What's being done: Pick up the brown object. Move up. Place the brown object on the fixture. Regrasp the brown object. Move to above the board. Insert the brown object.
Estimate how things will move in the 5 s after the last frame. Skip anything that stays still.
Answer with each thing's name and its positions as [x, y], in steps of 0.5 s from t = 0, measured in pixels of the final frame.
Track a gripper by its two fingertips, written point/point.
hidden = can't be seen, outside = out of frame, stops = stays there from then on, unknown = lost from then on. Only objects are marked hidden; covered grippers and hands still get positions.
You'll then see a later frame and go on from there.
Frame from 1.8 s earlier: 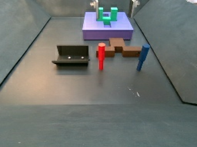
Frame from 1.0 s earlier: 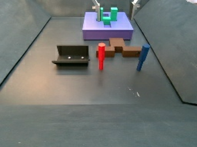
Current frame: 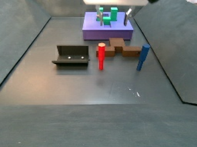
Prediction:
brown T-shaped block: [118, 48] [118, 48] [118, 48] [118, 48] [118, 48] [118, 48] [118, 49] [119, 49] [120, 50] [118, 46] [114, 38]
gripper: [101, 24]/[123, 25] [105, 32]/[126, 33] [106, 37]/[125, 38] [107, 38]/[125, 39] [105, 41]/[124, 42] [106, 43]/[124, 43] [112, 43]/[120, 43] [112, 44]/[120, 44] [112, 44]/[121, 44] [113, 38]/[121, 38] [111, 32]/[120, 32]

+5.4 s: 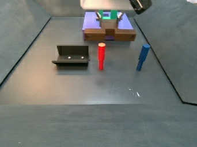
brown T-shaped block: [110, 31] [98, 22] [88, 15] [81, 12] [76, 19] [74, 28] [73, 33] [72, 39] [71, 44] [71, 49] [72, 51]
gripper: [102, 25]/[111, 25] [92, 13]/[101, 13] [84, 1]/[94, 1] outside [71, 4]/[81, 5] [67, 15]/[77, 15] [68, 21]/[79, 22] [68, 26]/[78, 27] [66, 31]/[76, 32] [66, 35]/[76, 36] [67, 38]/[77, 39]

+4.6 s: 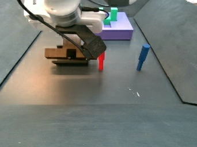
gripper: [67, 36]/[77, 37] [67, 38]/[77, 39] [67, 38]/[77, 38] [61, 37]/[83, 39] [57, 27]/[80, 28] [58, 25]/[82, 27] [63, 26]/[87, 28] [63, 24]/[87, 26] [58, 24]/[83, 25] [54, 32]/[78, 32] [57, 34]/[80, 34]

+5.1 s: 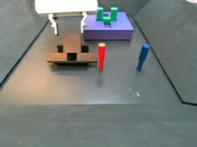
brown T-shaped block: [72, 51] [72, 51] [72, 51] [72, 51] [72, 51] [74, 50] [74, 49] [72, 42] [69, 28] [64, 0] hidden
gripper: [57, 35]/[81, 33] [59, 40]/[82, 38] [60, 41]/[83, 40] [62, 42]/[84, 41] [62, 43]/[84, 42] [68, 42]/[78, 42] [69, 42]/[79, 41] [68, 42]/[78, 41] [63, 19]/[75, 19] outside outside

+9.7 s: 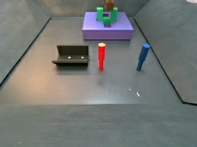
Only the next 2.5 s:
brown T-shaped block: [109, 2] [108, 7] [108, 11] [107, 13] [107, 15] [107, 16]
gripper: outside outside outside/[106, 1] [106, 3]/[107, 6] stops

